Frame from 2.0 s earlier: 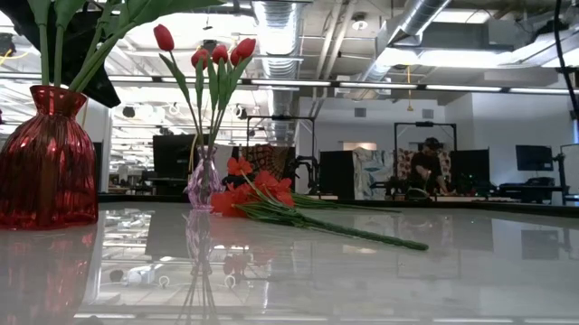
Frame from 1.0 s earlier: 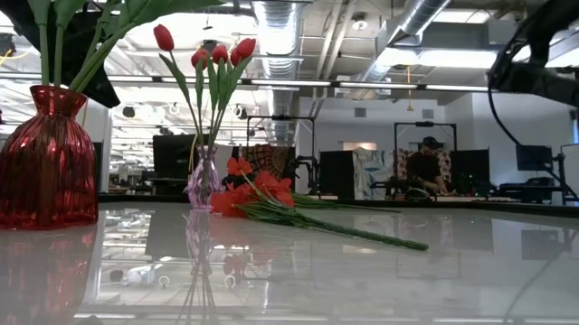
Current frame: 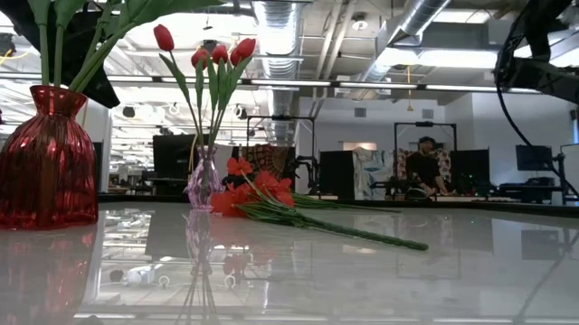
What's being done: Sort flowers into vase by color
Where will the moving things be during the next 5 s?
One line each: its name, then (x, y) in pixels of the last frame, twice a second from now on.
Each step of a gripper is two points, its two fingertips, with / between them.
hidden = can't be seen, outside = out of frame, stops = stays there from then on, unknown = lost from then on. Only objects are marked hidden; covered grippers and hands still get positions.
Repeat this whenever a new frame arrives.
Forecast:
robot's right gripper: outside outside outside outside outside/(332, 11) (309, 130)/(322, 131) (325, 188)/(337, 187) (323, 197)/(333, 197) (321, 199)/(332, 198) (325, 212)/(335, 211) (331, 209)/(331, 209)

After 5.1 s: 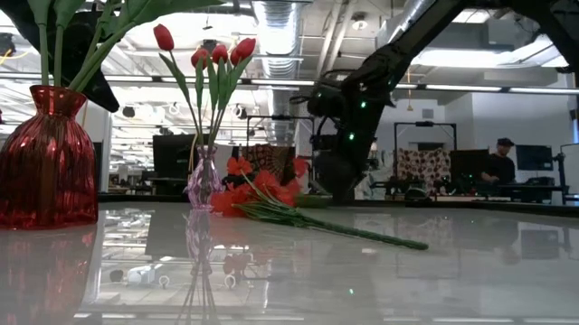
red ribbed glass vase: (48, 164) (48, 164) (48, 164) (48, 164) (48, 164) (48, 164) (47, 164) (53, 164) (61, 164) (67, 164) (67, 164)
red flower bunch: (313, 192) (331, 92) hidden hidden hidden hidden hidden hidden hidden hidden hidden
tulip with light green stem: (44, 63) (44, 63) (44, 63) (44, 63) (44, 63) (44, 63) (41, 56) (57, 106) (78, 171) (95, 223) (95, 223)
robot's left gripper: (115, 111)/(116, 109) (115, 111)/(115, 109) (115, 111)/(116, 109) (115, 110)/(117, 109) (115, 111)/(116, 109) (113, 112)/(115, 109) (150, 46)/(146, 31) outside outside outside outside
robot's right gripper: (333, 204)/(334, 204) (346, 105)/(347, 106) outside outside outside outside outside outside outside stops

